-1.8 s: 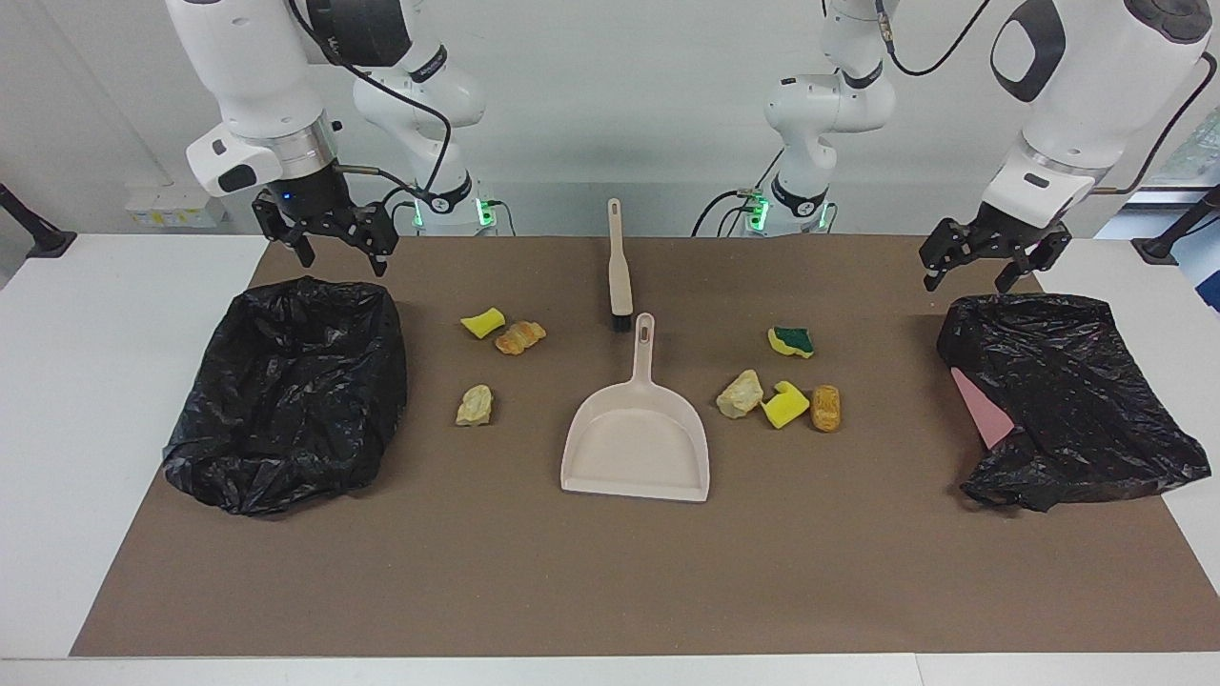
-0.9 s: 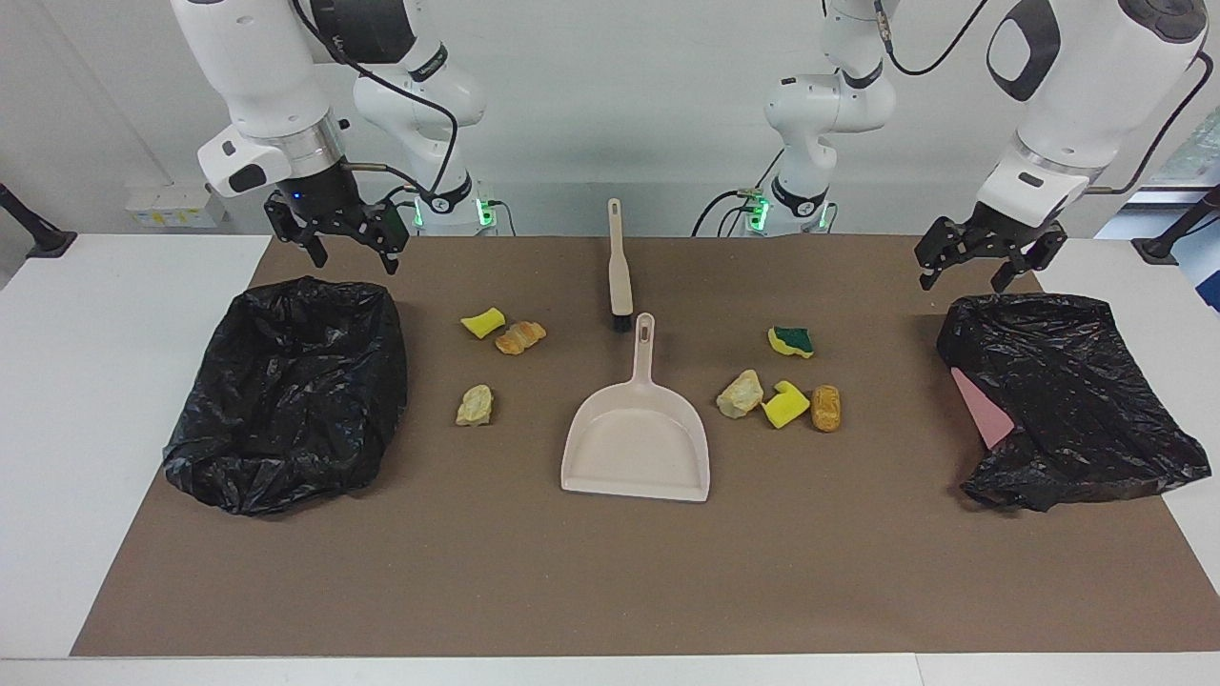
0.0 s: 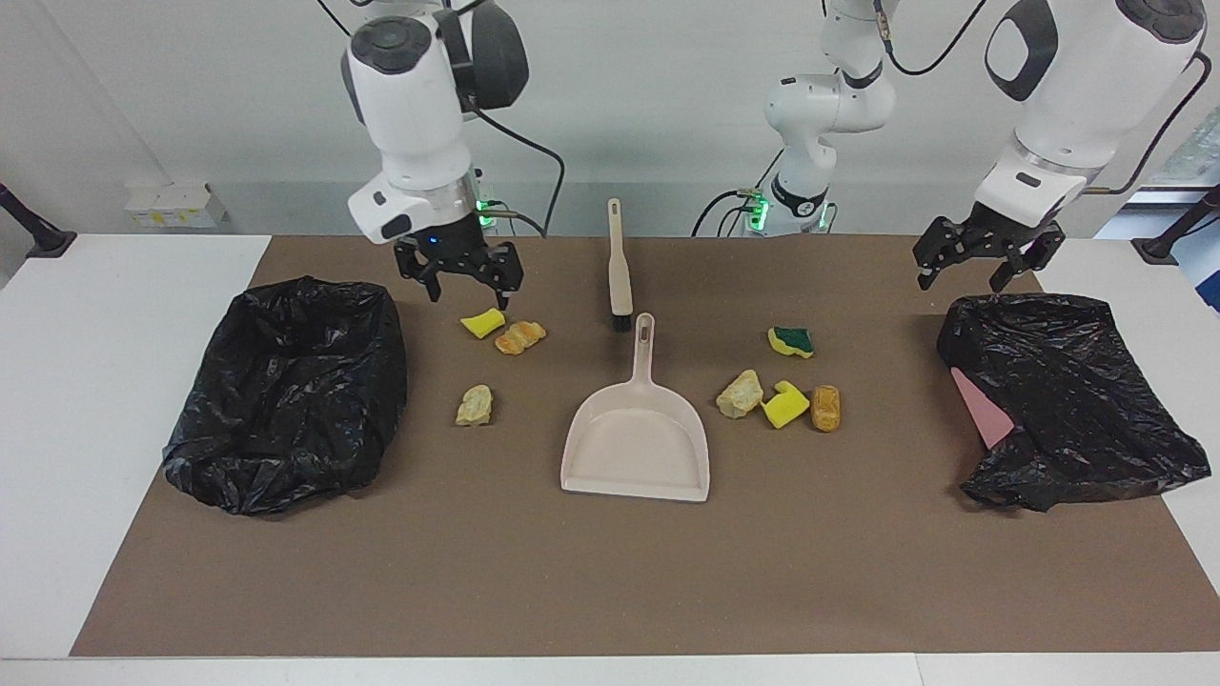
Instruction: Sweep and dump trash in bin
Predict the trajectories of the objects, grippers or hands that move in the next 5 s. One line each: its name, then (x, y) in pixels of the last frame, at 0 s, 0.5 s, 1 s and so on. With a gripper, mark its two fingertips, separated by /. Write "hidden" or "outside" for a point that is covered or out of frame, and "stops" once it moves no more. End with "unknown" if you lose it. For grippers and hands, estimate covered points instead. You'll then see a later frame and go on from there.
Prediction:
beige dustpan: (637, 431) (637, 431) (637, 431) (637, 431) (626, 431) (616, 432) (621, 440) (623, 416) (623, 391) (618, 382) (616, 383)
robot's left gripper: (928, 284)/(994, 285) (927, 282)/(993, 283) (928, 282)/(994, 283) (925, 283)/(991, 284) (877, 300)/(939, 305) (782, 296)/(835, 310) (699, 290)/(744, 307) (630, 253)/(674, 266) (601, 228)/(644, 238) (595, 236)/(637, 246) (599, 241)/(630, 248)
robot's right gripper: (506, 326)/(565, 335) (583, 337)/(637, 348) (622, 339)/(672, 351) (618, 346)/(665, 358) (628, 353)/(653, 359) (623, 357)/(641, 360) (588, 364)/(606, 360) (549, 356)/(564, 345) (540, 348)/(549, 333) (534, 351)/(540, 336) (536, 358)/(542, 343)

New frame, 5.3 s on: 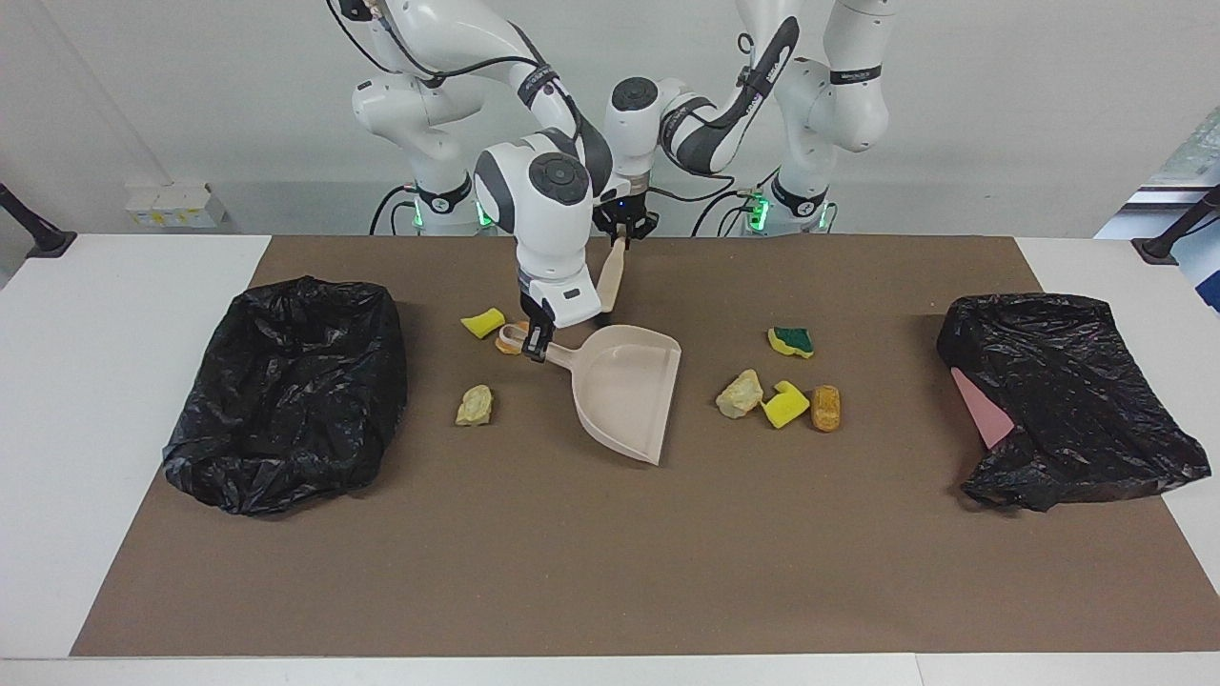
beige dustpan: (618, 385) (619, 387) (619, 389) (628, 387) (641, 384) stops
beige hand brush: (612, 272) (670, 288) (728, 304) (765, 309) (796, 313) (792, 337) (798, 351) (842, 364) (819, 371) (748, 364) (696, 354)
green and yellow sponge piece: (791, 341) (791, 341) (791, 341) (791, 341) (789, 347) (781, 370) (781, 386) (797, 389) (786, 386) (722, 372) (666, 361)
notched yellow sponge piece: (785, 404) (785, 404) (785, 404) (785, 404) (785, 404) (784, 411) (780, 429) (780, 429) (770, 431) (705, 436) (633, 410)
brown bread roll: (825, 406) (825, 406) (825, 406) (825, 406) (825, 406) (824, 409) (818, 423) (819, 423) (805, 423) (726, 420) (660, 414)
pale striped pastry: (740, 394) (740, 394) (740, 394) (740, 394) (740, 394) (740, 394) (740, 394) (740, 394) (734, 393) (694, 382) (637, 368)
robot's left gripper: (612, 245)/(624, 247) (650, 248)/(664, 249) (709, 271)/(723, 269) (760, 284)/(769, 276) (756, 297)/(763, 289) (745, 329)/(753, 322) (790, 325)/(800, 319) (814, 331)/(827, 328) (778, 335)/(792, 335) (687, 321)/(700, 323) (697, 326)/(711, 328)
robot's right gripper: (538, 361)/(544, 346) (538, 361)/(544, 347) (542, 365)/(547, 351) (556, 372)/(559, 358) stops

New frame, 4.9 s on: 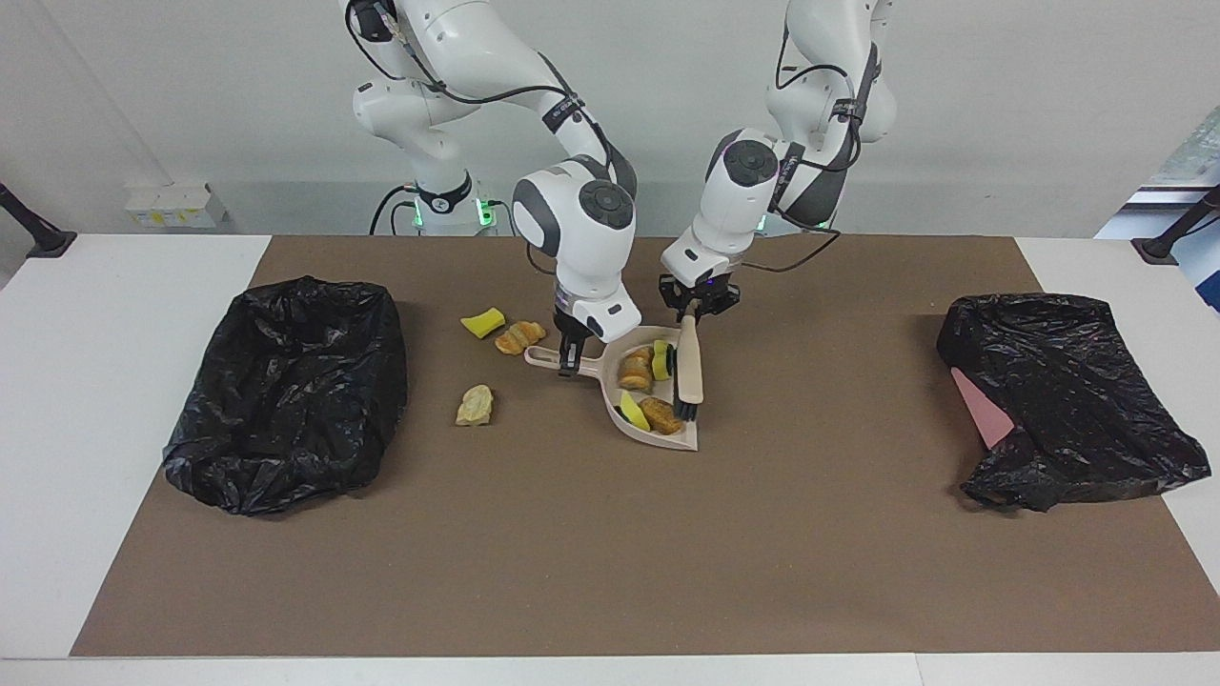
beige dustpan: (640, 383) (639, 383) (635, 385) (635, 385) (623, 386) (569, 381) (470, 346) (414, 333) (316, 320) (286, 332) (284, 335)
beige hand brush: (688, 353) (744, 366) (742, 347) (705, 303) (686, 284) stops
green and yellow sponge piece: (663, 360) (684, 364) (677, 366) (677, 366) (667, 369) (620, 370) (520, 341) (464, 329) (362, 324) (334, 339) (351, 358)
notched yellow sponge piece: (633, 410) (631, 412) (625, 413) (625, 414) (612, 415) (548, 411) (422, 371) (359, 350) (257, 334) (233, 349) (238, 368)
brown bread roll: (660, 414) (660, 415) (656, 417) (656, 418) (643, 420) (581, 419) (460, 386) (395, 369) (289, 355) (265, 372) (280, 383)
pale striped pastry: (637, 368) (637, 370) (631, 372) (631, 372) (621, 372) (573, 365) (474, 329) (424, 314) (331, 303) (301, 318) (316, 346)
robot's left gripper: (689, 324)/(703, 326) (725, 321)/(739, 320) (713, 298)/(727, 297) (675, 262)/(688, 261) (665, 258)/(677, 257) (658, 263)/(685, 260) (683, 307)/(727, 300) (754, 357)/(804, 356) (827, 367)/(881, 369) (885, 340)/(944, 344) (905, 309)/(969, 313)
robot's right gripper: (563, 376)/(565, 361) (561, 376)/(563, 362) (557, 378)/(559, 363) (557, 378)/(559, 363) (545, 377)/(548, 362) (481, 354)/(488, 339) (379, 298)/(394, 284) (285, 269)/(303, 256) (235, 249)/(254, 238) (201, 263)/(220, 251) (193, 265)/(212, 252)

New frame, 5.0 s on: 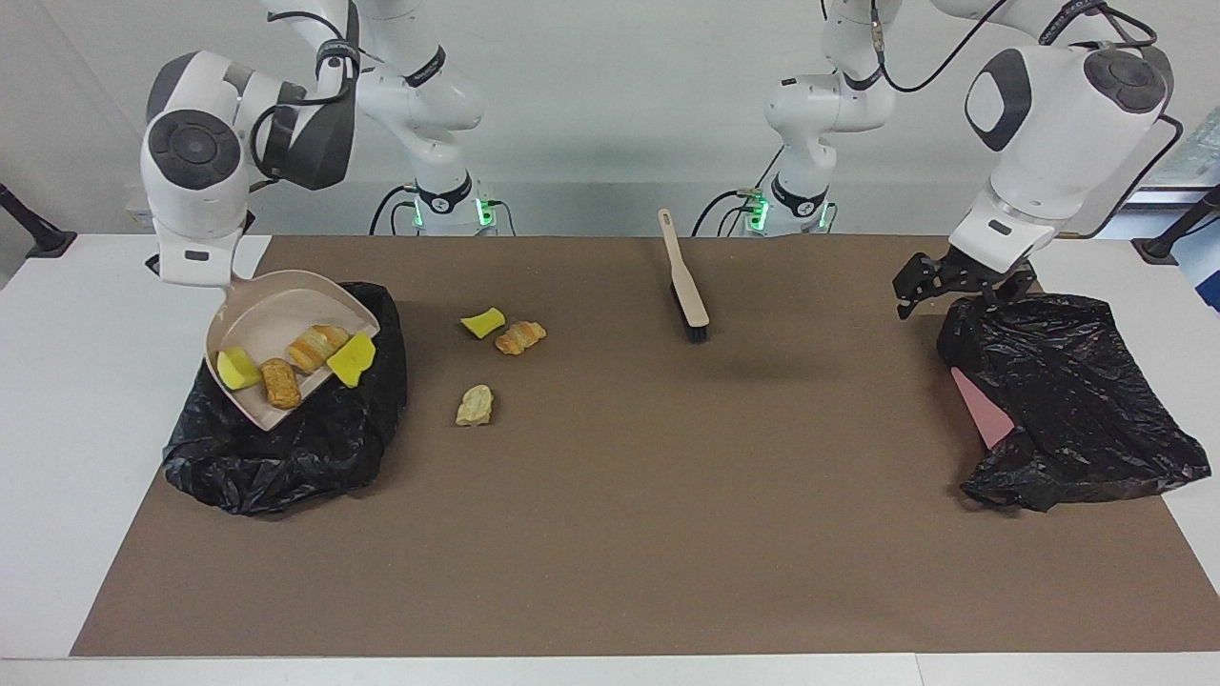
beige dustpan: (284, 335) (278, 328) (256, 317) (363, 342) (455, 364) (608, 397) (697, 431) (724, 442) stops
notched yellow sponge piece: (238, 368) (276, 409) stops
brown bread roll: (280, 383) (318, 413) (317, 428) stops
pale striped pastry: (316, 347) (318, 352) (326, 371) hidden hidden (316, 364) stops
robot's left gripper: (905, 309)/(968, 313) (903, 302)/(966, 305) (916, 274)/(982, 278) (913, 271)/(979, 277) (913, 270)/(979, 276) (915, 265)/(982, 271) (914, 265)/(981, 271) (928, 266)/(995, 271) (922, 264)/(989, 269) (888, 284)/(954, 292) (808, 330)/(871, 338)
robot's right gripper: (193, 264)/(212, 251) (173, 250)/(192, 237) (177, 223)/(198, 212) (299, 248)/(321, 241) (460, 284)/(481, 281) (599, 312)/(619, 312) (676, 350)/(695, 350) (698, 368)/(715, 367) (694, 369)/(719, 368) (681, 315)/(719, 314) (668, 254)/(704, 251)

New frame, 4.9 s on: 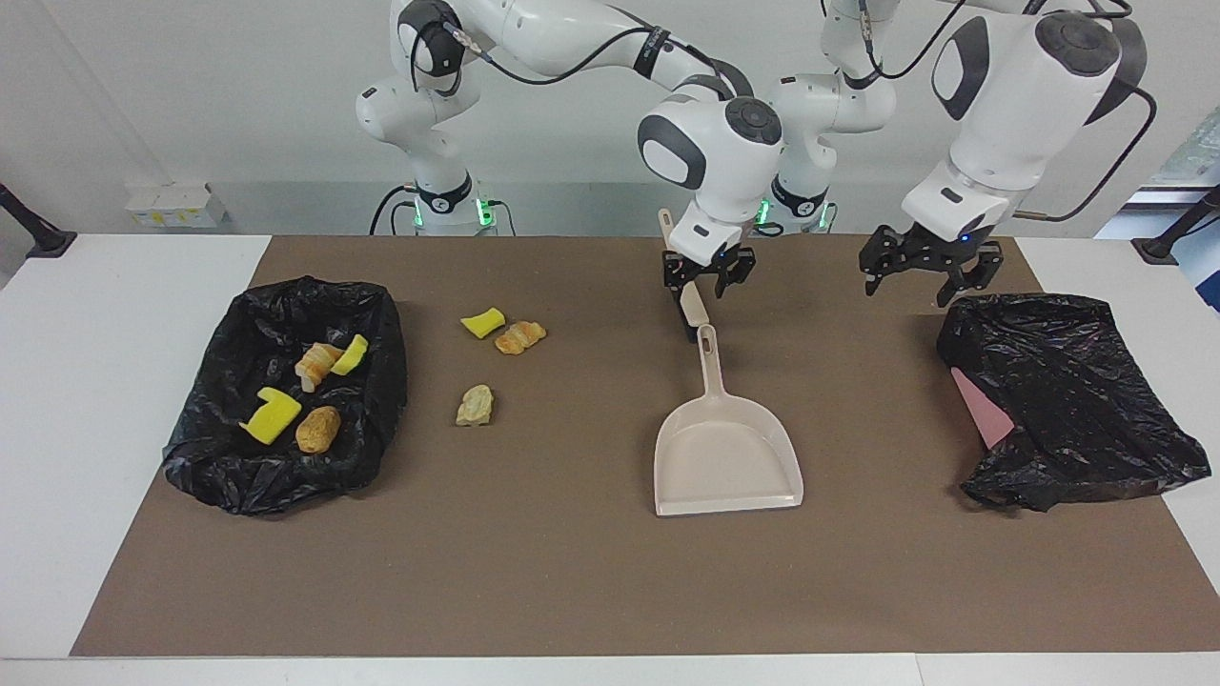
beige dustpan: (724, 448) (724, 448) (724, 448) (724, 449) (726, 450) (728, 450) (728, 448) (730, 451) (726, 431) (693, 381) (665, 338)
beige hand brush: (684, 284) (684, 284) (684, 284) (684, 284) (683, 282) (672, 279) (638, 285) (615, 295) (583, 299) (532, 285) (491, 273)
robot's left gripper: (832, 315)/(897, 324) (739, 360)/(797, 365) (687, 366)/(736, 367) (703, 368)/(720, 368) (706, 368)/(723, 368) (702, 369)/(730, 369) (709, 367)/(725, 367) (735, 364)/(752, 367) (771, 339)/(786, 349) (757, 321)/(768, 333) (736, 292)/(744, 305)
robot's right gripper: (669, 265)/(707, 262) (657, 247)/(691, 242) (654, 243)/(686, 237) (653, 240)/(684, 234) (662, 239)/(673, 237) (660, 236)/(673, 234) (625, 237)/(638, 237) (607, 250)/(620, 252) (580, 250)/(592, 254) (539, 230)/(550, 238) (531, 228)/(541, 237)

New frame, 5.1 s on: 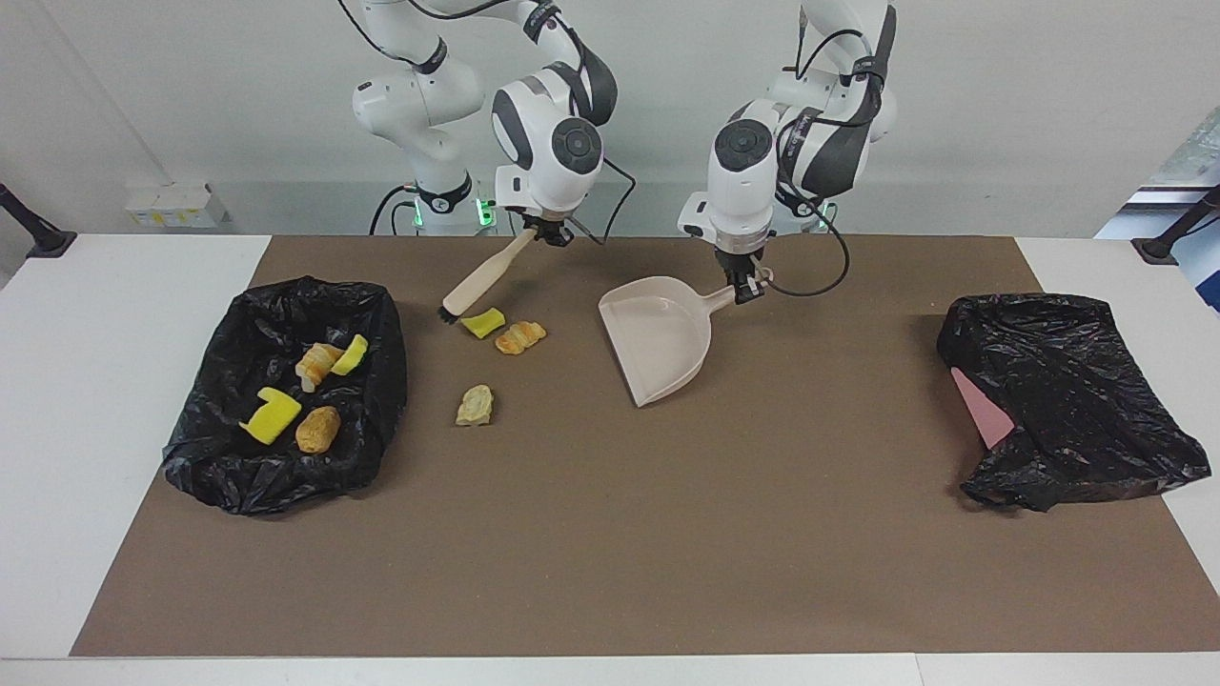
beige dustpan: (663, 333) (643, 333) (635, 333) (631, 333) (632, 337) (643, 356) (646, 373) (644, 372) (641, 367) (637, 367) (654, 382)
beige hand brush: (488, 272) (477, 274) (482, 282) (502, 320) (574, 313) (575, 341) (484, 365) (445, 381) (532, 356) (586, 339) (585, 329)
small yellow sponge piece: (482, 322) (482, 322) (482, 322) (504, 346) (591, 334) (620, 357) (627, 373) (625, 372) (622, 367) (638, 369) (657, 384)
golden croissant: (518, 337) (518, 337) (518, 337) (537, 341) (618, 329) (641, 342) (650, 356) (648, 353) (643, 348) (647, 350) (664, 363)
small pale pastry: (475, 404) (475, 404) (475, 404) (475, 404) (475, 404) (475, 404) (475, 404) (475, 404) (556, 377) (611, 377) (629, 387)
robot's left gripper: (733, 290)/(741, 302) (714, 296)/(721, 309) (702, 301)/(707, 313) (701, 301)/(706, 314) (699, 305)/(704, 317) (710, 320)/(717, 332) (719, 333)/(726, 345) (717, 330)/(724, 342) (710, 322)/(717, 334) (706, 328)/(714, 340) (723, 343)/(730, 355)
robot's right gripper: (529, 228)/(539, 237) (518, 233)/(526, 243) (527, 257)/(536, 266) (544, 275)/(555, 282) (587, 252)/(600, 254) (562, 282)/(575, 281) (468, 300)/(483, 301) (433, 317)/(448, 318) (512, 298)/(526, 296) (564, 280)/(578, 277) (565, 270)/(578, 268)

